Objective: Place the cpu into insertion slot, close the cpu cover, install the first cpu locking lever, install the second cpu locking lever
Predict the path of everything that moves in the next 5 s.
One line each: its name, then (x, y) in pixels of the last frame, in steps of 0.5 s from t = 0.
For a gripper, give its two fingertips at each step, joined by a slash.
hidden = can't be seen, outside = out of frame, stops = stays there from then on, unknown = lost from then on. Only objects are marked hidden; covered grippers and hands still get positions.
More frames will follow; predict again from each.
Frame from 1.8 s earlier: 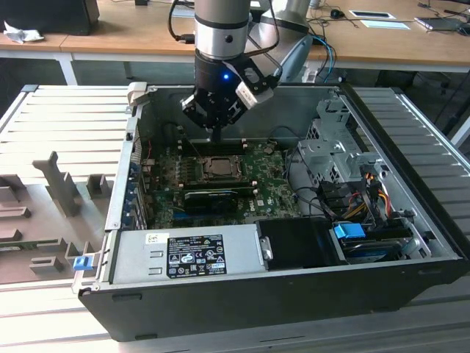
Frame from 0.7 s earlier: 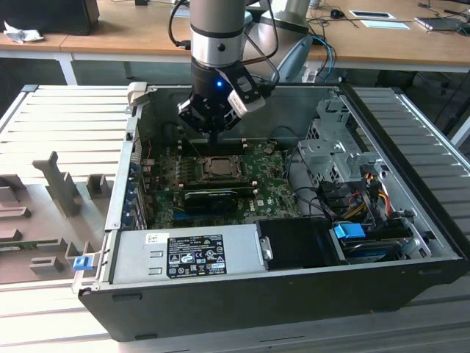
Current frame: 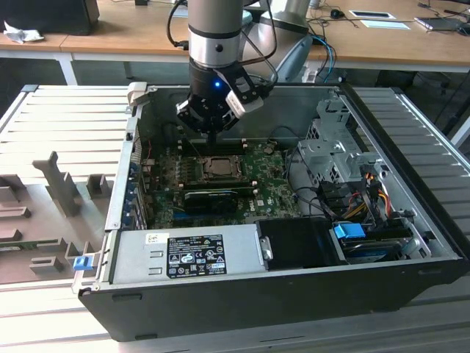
gripper: (217, 152)/(217, 152) (215, 152)/(215, 152) (203, 154)/(203, 154) (194, 155)/(193, 155) (190, 154)/(190, 154) (189, 153)/(189, 153) (187, 152)/(186, 152) (186, 150)/(186, 150) (186, 149)/(186, 149) (186, 147)/(186, 147) (191, 147)/(191, 147)

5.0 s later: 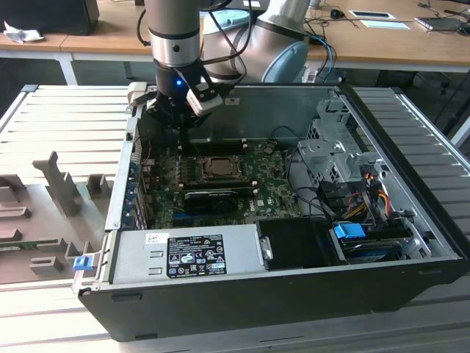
metal cpu locking lever: (194, 145) (196, 144) (200, 144) (204, 143) (212, 147) (217, 149) stops
gripper: (191, 147)/(191, 147) (196, 147)/(196, 147) (200, 147)/(200, 147) (205, 147)/(205, 147) (208, 147)/(208, 147) (212, 147)/(211, 147) (216, 147)/(216, 147) (219, 147)/(219, 147) stops

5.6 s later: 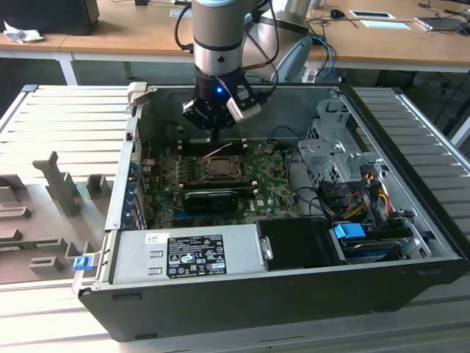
gripper: (221, 146)/(221, 146) (221, 148)/(220, 148) (221, 150)/(221, 150) (221, 150)/(221, 150) (223, 150)/(222, 150) (225, 150)/(225, 150) (227, 151)/(227, 151) (229, 152)/(229, 152) (229, 154)/(229, 154) stops

